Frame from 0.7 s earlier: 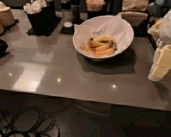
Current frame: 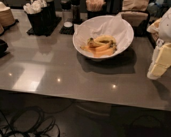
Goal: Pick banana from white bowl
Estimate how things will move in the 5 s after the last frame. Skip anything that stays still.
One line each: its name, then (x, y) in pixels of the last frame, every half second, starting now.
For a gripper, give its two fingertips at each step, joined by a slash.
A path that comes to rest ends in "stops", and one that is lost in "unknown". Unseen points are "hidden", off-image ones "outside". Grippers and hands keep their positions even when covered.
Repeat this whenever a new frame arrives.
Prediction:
robot gripper: (151, 77)/(148, 30) (144, 68)/(140, 24) (137, 58)/(133, 17) (129, 57)/(126, 19) (111, 52)/(107, 21) (110, 52)/(107, 21) (105, 51)/(103, 23) (104, 50)/(102, 25) (103, 49)/(101, 27) (98, 51)/(96, 28) (95, 51)/(91, 30)

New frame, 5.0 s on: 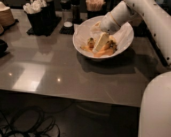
spotted yellow banana: (96, 43) (96, 43) (96, 43) (96, 43) (95, 43) (95, 42) (96, 41) (98, 40) (98, 38) (95, 34) (95, 32)
pale yellow banana: (107, 39) (107, 39) (107, 39) (107, 39) (107, 39) (108, 39) (109, 39) (110, 41) stops
robot gripper: (95, 51)/(91, 30) (94, 51)/(93, 31) (94, 51)/(94, 32) (93, 51)/(94, 33) (91, 51)/(92, 32) (90, 49)/(92, 33) (92, 45)/(94, 37) (95, 44)/(98, 36) (97, 40)/(99, 33) (96, 34)/(97, 27) (98, 31)/(99, 24)

